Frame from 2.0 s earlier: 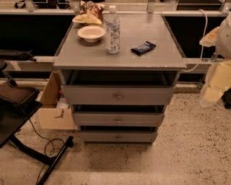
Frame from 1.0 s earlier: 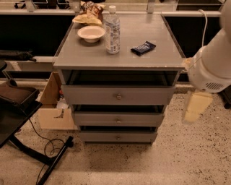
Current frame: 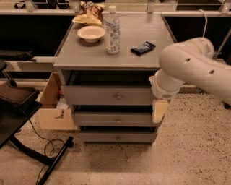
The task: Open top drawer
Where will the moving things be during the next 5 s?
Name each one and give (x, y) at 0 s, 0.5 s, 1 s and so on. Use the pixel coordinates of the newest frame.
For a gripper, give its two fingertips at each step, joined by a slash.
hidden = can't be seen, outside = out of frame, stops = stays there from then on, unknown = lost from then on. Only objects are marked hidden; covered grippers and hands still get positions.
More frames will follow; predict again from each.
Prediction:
gray wooden drawer: (118, 79) (118, 79) (118, 79) (118, 79) (118, 79) (118, 79) (118, 80) (118, 81) (118, 81) (118, 83) (118, 84)
robot gripper: (156, 122)/(149, 79) (146, 121)/(140, 83) (138, 118)/(133, 83) (132, 112)/(129, 80) (129, 111)/(126, 83) (129, 109)/(128, 94) (130, 102)/(129, 98) (130, 101)/(130, 97) stops

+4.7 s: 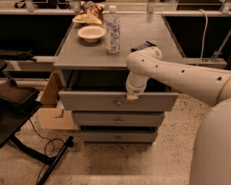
gray wooden drawer: (118, 83) (118, 85) (118, 86) (118, 87) (118, 88) (118, 89) (118, 91) stops
robot gripper: (130, 99)/(130, 95) (131, 101)/(130, 96) (131, 102)/(131, 97) (132, 103)/(132, 98) (133, 104)/(133, 99) (135, 106)/(134, 101) (136, 108)/(136, 103) (137, 109)/(137, 104) (138, 117)/(136, 97) (139, 126)/(135, 92) (139, 131)/(136, 100)

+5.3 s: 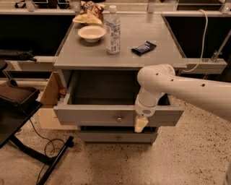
gray wooden drawer: (119, 94) (118, 99) (118, 102) (118, 103) (118, 107) (118, 110) (118, 112) (118, 116) (118, 118) stops
robot gripper: (138, 132)/(137, 112) (138, 129)/(138, 118) (139, 130)/(139, 122) (140, 132)/(140, 125) (142, 136)/(141, 129) (143, 141)/(143, 134) (145, 145)/(144, 137) (146, 150)/(145, 142) (147, 153)/(146, 145) (147, 152)/(146, 144) (154, 150)/(142, 124)

